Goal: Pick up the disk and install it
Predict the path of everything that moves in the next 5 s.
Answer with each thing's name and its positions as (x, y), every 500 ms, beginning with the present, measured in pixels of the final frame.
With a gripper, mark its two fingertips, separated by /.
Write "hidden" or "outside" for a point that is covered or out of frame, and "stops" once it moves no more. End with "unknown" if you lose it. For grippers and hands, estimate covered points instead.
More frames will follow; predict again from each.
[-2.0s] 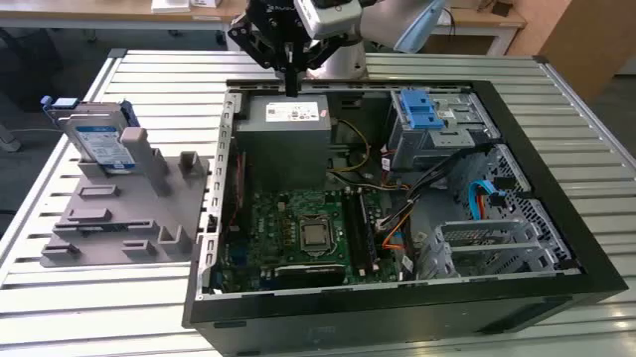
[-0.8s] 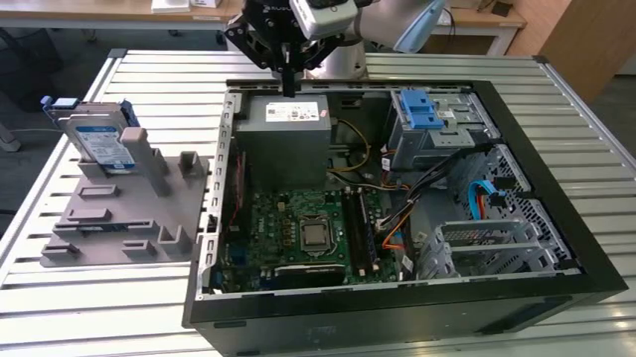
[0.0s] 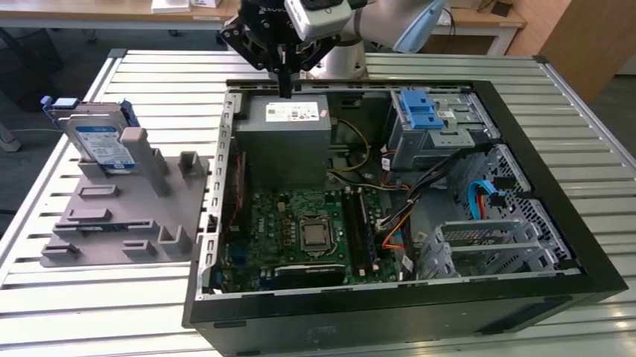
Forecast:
gripper: (290, 95)/(289, 95) (288, 95)/(288, 95) (286, 95)/(286, 95) (285, 95)/(284, 95) (283, 95)/(283, 95) (282, 95)/(282, 95) (281, 96)/(281, 96) stops

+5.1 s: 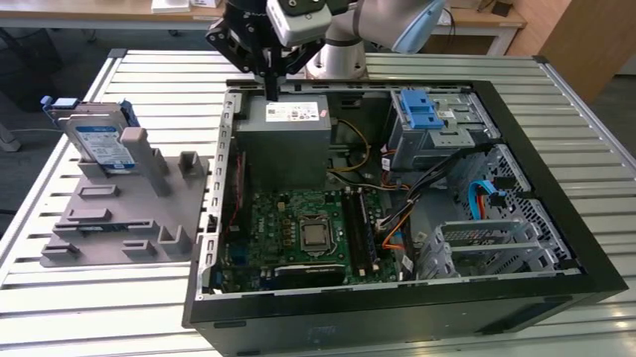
gripper: (277, 98)/(276, 98) (276, 98)/(275, 98) (274, 98)/(274, 98) (272, 99)/(272, 99) (268, 98)/(267, 98) (264, 98)/(263, 98) (260, 98)/(260, 98) stops

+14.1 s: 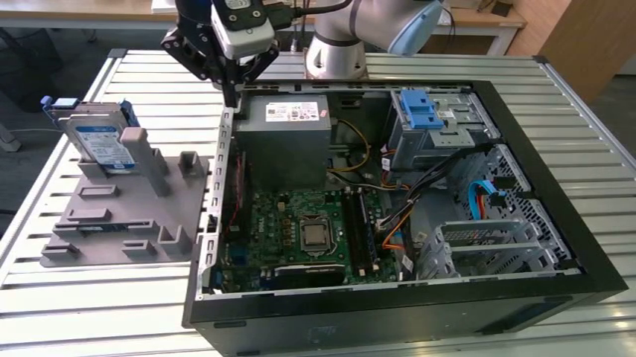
gripper: (237, 104)/(237, 104) (235, 104)/(235, 104) (234, 105)/(233, 105) (230, 104)/(229, 104) (225, 104)/(225, 104) (222, 104)/(221, 104) (221, 104)/(220, 104) (220, 104)/(220, 104) (218, 102)/(218, 102) stops

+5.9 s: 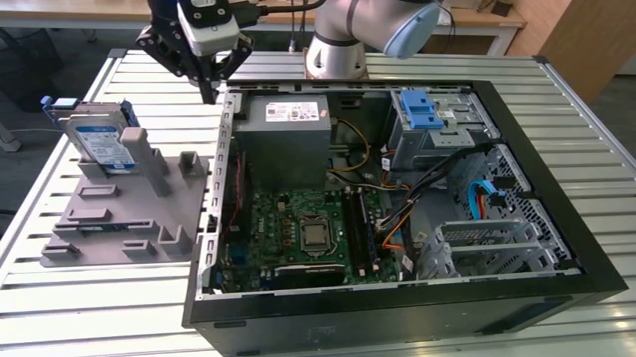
gripper: (215, 101)/(214, 101) (214, 101)/(214, 101) (213, 101)/(213, 101) (209, 102)/(208, 102) (204, 103)/(203, 103) stops

